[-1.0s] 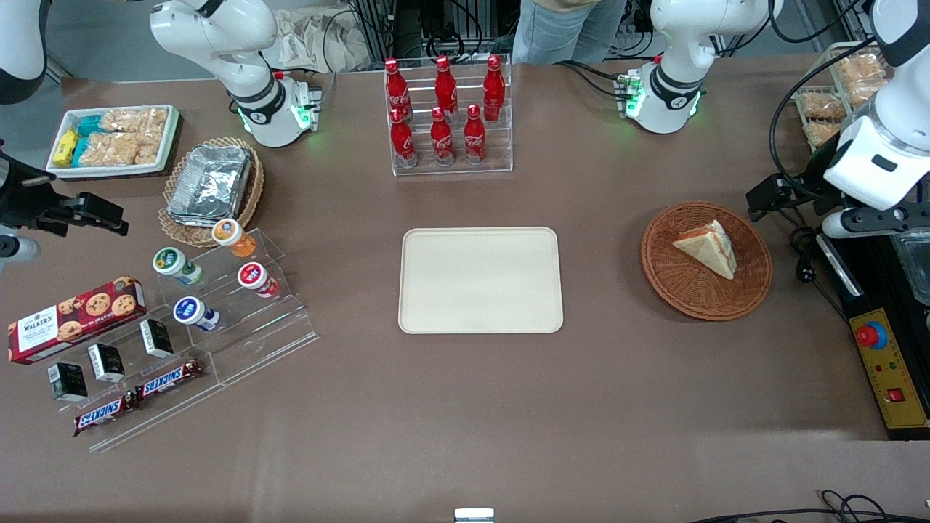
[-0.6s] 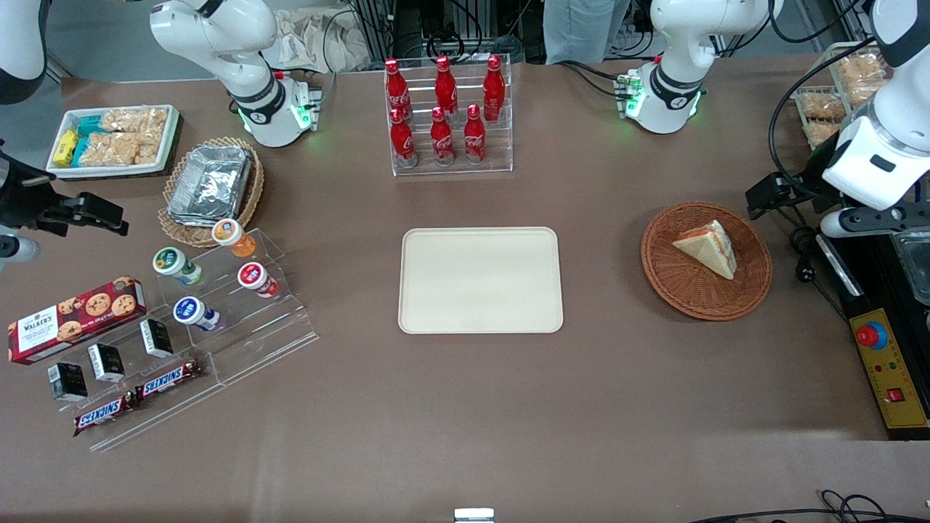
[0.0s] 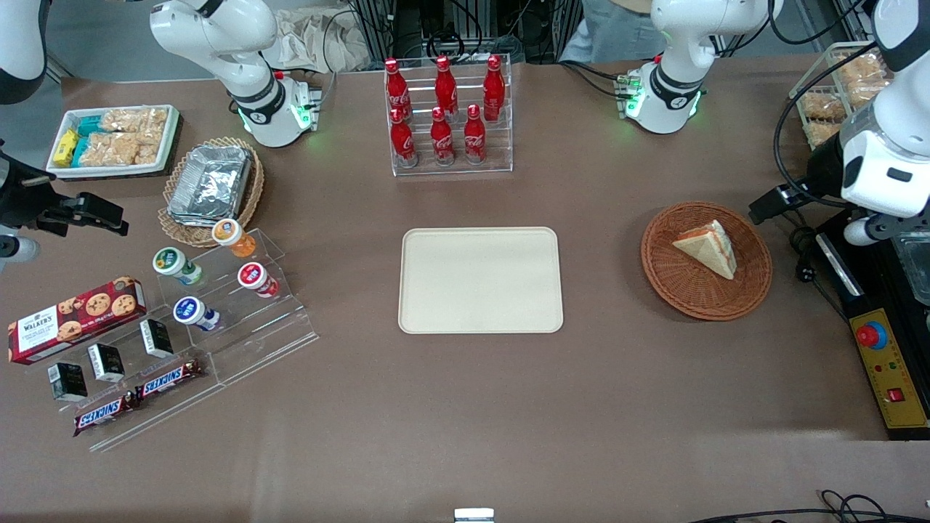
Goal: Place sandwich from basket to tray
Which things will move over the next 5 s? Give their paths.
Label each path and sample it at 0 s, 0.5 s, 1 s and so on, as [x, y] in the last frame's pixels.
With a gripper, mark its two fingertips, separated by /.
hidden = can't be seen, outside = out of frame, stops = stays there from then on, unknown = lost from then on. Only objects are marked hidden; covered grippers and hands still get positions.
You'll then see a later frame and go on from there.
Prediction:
triangular sandwich: [708, 248] [708, 248] [708, 248] [708, 248] [708, 248] [708, 248] [708, 248] [708, 248] [709, 251] [721, 245] [741, 221]
gripper: [755, 220]/[805, 199] [774, 208]/[815, 173] [774, 191]/[801, 153] [760, 192]/[782, 154] [737, 224]/[756, 188] [714, 242]/[731, 209] [705, 250]/[722, 219] [702, 258]/[718, 227] [699, 262]/[711, 238] [715, 257]/[722, 244] [740, 218]/[748, 210]

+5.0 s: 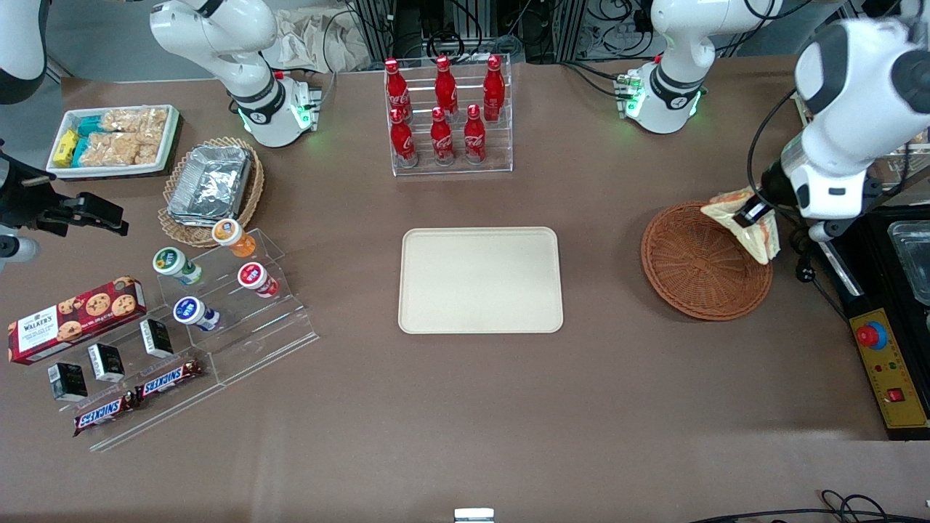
triangular sandwich: [744, 222] [699, 206] [607, 221] [558, 259] hidden hidden [545, 273] stops
gripper: [739, 221]/[747, 213] [688, 195]/[701, 191] [599, 198]/[612, 196] [555, 236]/[565, 236] [544, 261]/[553, 260] [539, 263]/[549, 262] [528, 263]/[561, 262] [532, 261]/[573, 259] [579, 271]/[630, 265] [713, 256]/[770, 244] [751, 224]/[808, 211]

